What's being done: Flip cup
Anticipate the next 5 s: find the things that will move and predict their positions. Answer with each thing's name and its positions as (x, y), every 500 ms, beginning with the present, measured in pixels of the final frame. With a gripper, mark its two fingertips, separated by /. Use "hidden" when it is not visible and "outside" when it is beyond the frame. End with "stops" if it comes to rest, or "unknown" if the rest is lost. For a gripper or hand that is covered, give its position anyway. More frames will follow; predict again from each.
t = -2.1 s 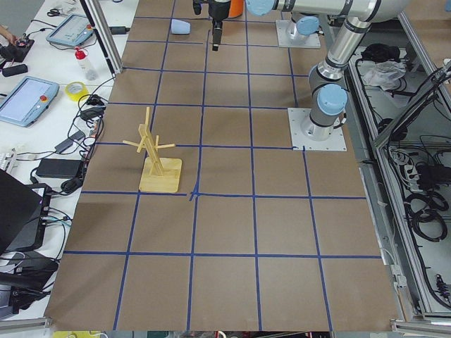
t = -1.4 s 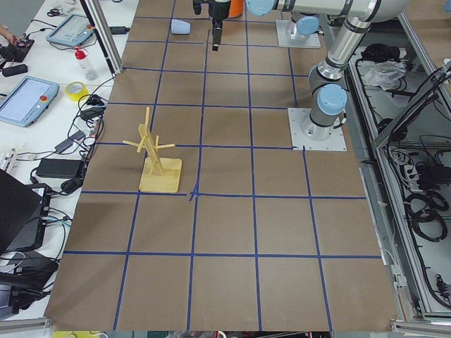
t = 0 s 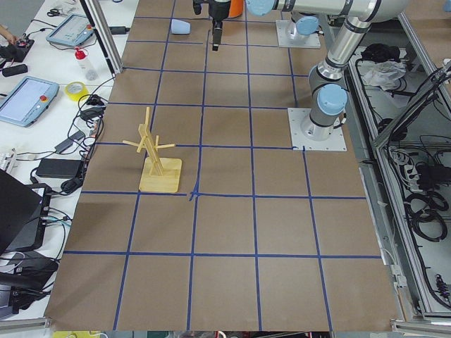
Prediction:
light blue cup: (180, 27) (180, 27) (180, 27) (180, 27) (180, 27) (179, 26) (178, 29) (178, 41) (180, 54) (185, 66) (192, 77)
robot's right gripper: outside outside (191, 3)/outside (185, 19)/(187, 10) (182, 31)/(185, 23) (179, 36)/(183, 28) (176, 36)/(179, 29) (177, 49)/(175, 40) (185, 64)/(177, 55) (194, 76)/(181, 69) (198, 83)/(185, 79)

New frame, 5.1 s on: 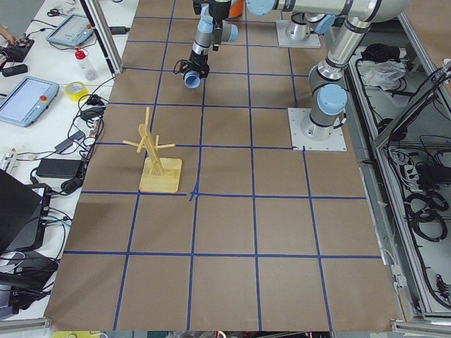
robot's left gripper: (215, 51)/(215, 38) (215, 51)/(215, 37) (215, 51)/(215, 37) (215, 51)/(215, 37) (215, 51)/(215, 38) (215, 51)/(215, 38) (210, 58)/(210, 43) (196, 78)/(196, 62) (189, 87)/(189, 71) (191, 85)/(190, 69) (192, 79)/(191, 73)
robot's right gripper: (199, 83)/(186, 80) (201, 86)/(188, 84) (203, 88)/(190, 85) (204, 86)/(188, 83) (202, 76)/(186, 71) (191, 52)/(178, 43) (185, 21)/(182, 11) outside outside stops

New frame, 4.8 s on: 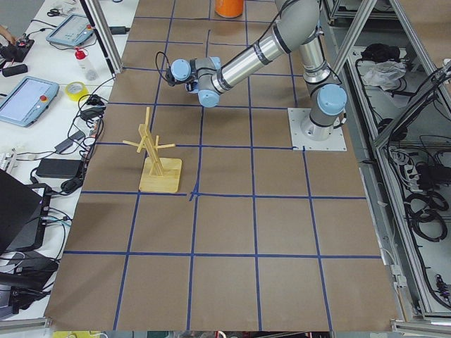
light blue cup: (193, 82) (187, 77) (177, 83) (165, 96) (168, 106) (171, 114) stops
robot's left gripper: (193, 84)/(191, 73) (189, 73)/(189, 71) (173, 65)/(173, 63) (166, 88)/(165, 87) (171, 104)/(172, 103) (173, 107)/(175, 104) (168, 101)/(175, 89) (184, 80)/(187, 66) (205, 60)/(205, 47) (212, 56)/(212, 43) (203, 52)/(203, 40)

